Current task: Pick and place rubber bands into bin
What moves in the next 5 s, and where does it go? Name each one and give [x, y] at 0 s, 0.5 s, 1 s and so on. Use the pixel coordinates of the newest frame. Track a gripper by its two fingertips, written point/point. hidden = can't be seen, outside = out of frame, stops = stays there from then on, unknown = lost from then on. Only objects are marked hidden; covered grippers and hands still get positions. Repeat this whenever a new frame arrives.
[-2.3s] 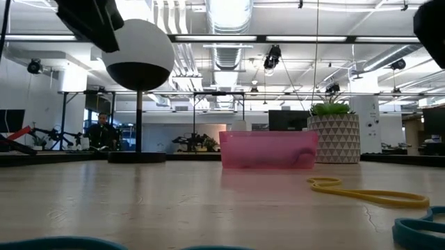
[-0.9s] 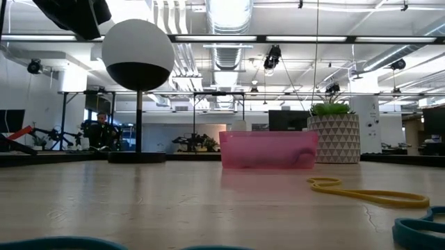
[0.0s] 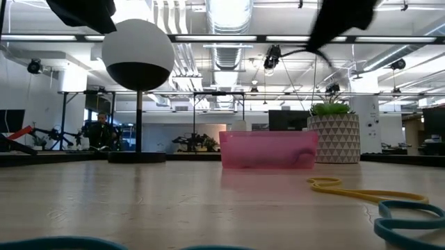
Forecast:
teal rubber band: [111, 246] [111, 246] [111, 246] [111, 246] [111, 246] [111, 246] [111, 246] [107, 247] [172, 136] [232, 98] [256, 160]
dark rubber band: [307, 54] [271, 161] stops
robot's left gripper: [112, 27]/outside [121, 28]/outside [119, 37]/[103, 14] [11, 55]/outside outside outside outside outside [133, 135]/[133, 135] [251, 65]/[251, 65] [258, 111]/[264, 109]
robot's right gripper: [310, 53]/[310, 53] [265, 80]/[267, 81] [279, 67]/[277, 74] [336, 46]/[322, 56] [347, 68]/[335, 75] [351, 76]/[338, 81] [353, 81]/[341, 86] [354, 83]/[342, 87] [378, 79]/[360, 83] [429, 74]/[415, 72] [433, 102]/[417, 95]

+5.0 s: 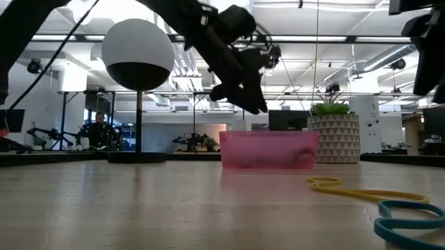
yellow rubber band: [369, 192] [369, 192] [369, 192] [368, 192] [366, 190] [363, 188] stops
teal rubber band: [412, 224] [412, 224] [412, 224] [399, 213] [337, 158] [274, 103] [265, 147] [266, 161] stops
robot's left gripper: [258, 111]/[264, 109] [216, 68]/[216, 60] [130, 68]/[127, 55] [113, 50]/[104, 30] [113, 49]/[104, 29] [121, 50]/[115, 32] [130, 51]/[126, 35] [182, 71]/[176, 62] [303, 106]/[295, 104] [338, 160]/[332, 166] [319, 208]/[315, 214]
robot's right gripper: [433, 102]/[417, 95] [444, 102]/[390, 106] outside/[395, 143] outside/[338, 219] [385, 242]/[383, 242] [255, 71]/[255, 71] [264, 121]/[266, 120] [329, 93]/[317, 99] [433, 77]/[421, 90] [438, 87]/[426, 96] [438, 89]/[428, 97]

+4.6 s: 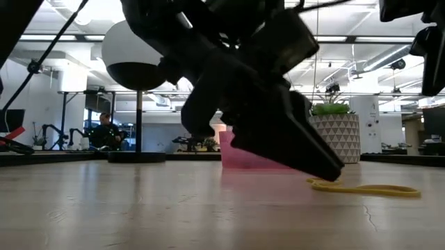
yellow rubber band: [363, 187] [359, 188] [311, 178] [261, 75] [268, 158] stops
robot's left gripper: [339, 168]/[334, 174] [315, 214]/[312, 218] [297, 171]/[297, 171] [272, 64]/[272, 64] [263, 95]/[266, 95] outside outside outside [132, 15]/[130, 5] [125, 81]/[124, 75] [113, 117]/[113, 114]
robot's right gripper: [438, 88]/[427, 96] [438, 89]/[428, 97] [438, 90]/[428, 98] [439, 94]/[431, 100] [435, 99]/[427, 103] outside/[432, 80] outside outside/[351, 11] [368, 21]/[358, 42] [366, 77]/[358, 93] [366, 64]/[357, 82]

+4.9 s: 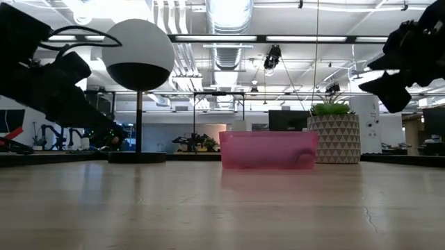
robot's left gripper: [112, 123]/[112, 121] [113, 64]/[112, 57] [116, 59]/[116, 51] [117, 67]/[119, 63] [118, 74]/[114, 72] [114, 70]/[110, 67] [115, 74]/[111, 72] [116, 81]/[111, 79] [116, 85]/[112, 84] stops
robot's right gripper: [367, 71]/[358, 89] [361, 54]/[351, 74] [359, 56]/[350, 75] [359, 56]/[350, 75] [359, 56]/[350, 75] [359, 56]/[350, 75] [359, 56]/[350, 75] [359, 56]/[350, 75] [362, 47]/[349, 59] [359, 54]/[348, 59] [363, 52]/[350, 58]

